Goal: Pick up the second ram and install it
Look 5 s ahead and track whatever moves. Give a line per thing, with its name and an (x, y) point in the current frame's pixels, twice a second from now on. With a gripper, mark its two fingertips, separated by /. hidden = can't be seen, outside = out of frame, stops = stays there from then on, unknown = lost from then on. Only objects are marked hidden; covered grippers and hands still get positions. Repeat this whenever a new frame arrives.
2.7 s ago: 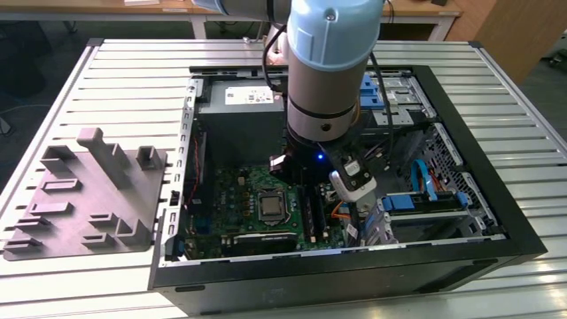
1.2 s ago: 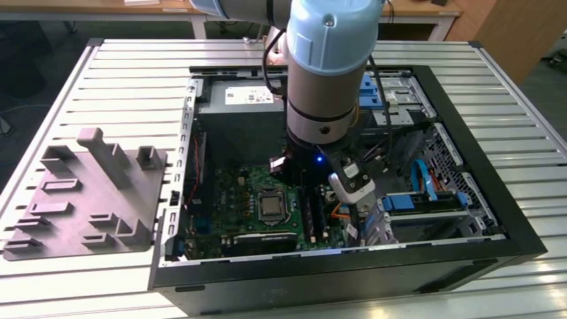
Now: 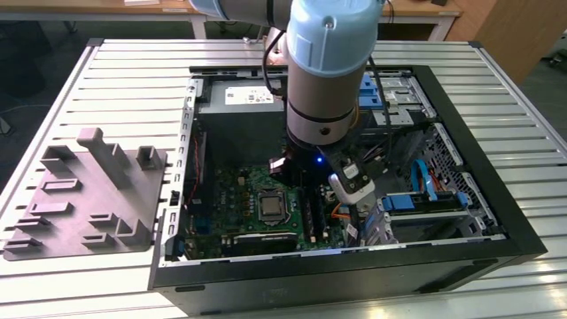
gripper: (311, 198)/(310, 198) (313, 198)/(308, 198) (313, 197)/(308, 197) (314, 193)/(309, 193) (314, 190)/(309, 191) (314, 190)/(310, 191) (312, 190)/(312, 190) stops

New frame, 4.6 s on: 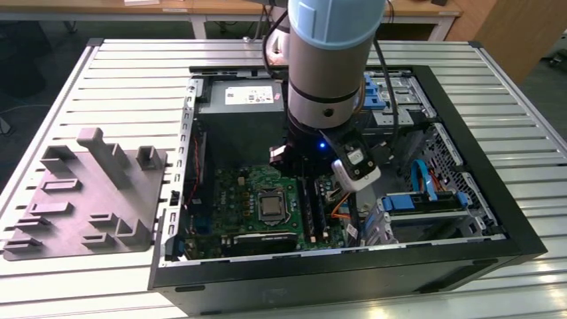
gripper: (312, 189)/(311, 189) (311, 185)/(311, 185) (310, 181)/(310, 181) (309, 177)/(309, 177) stops

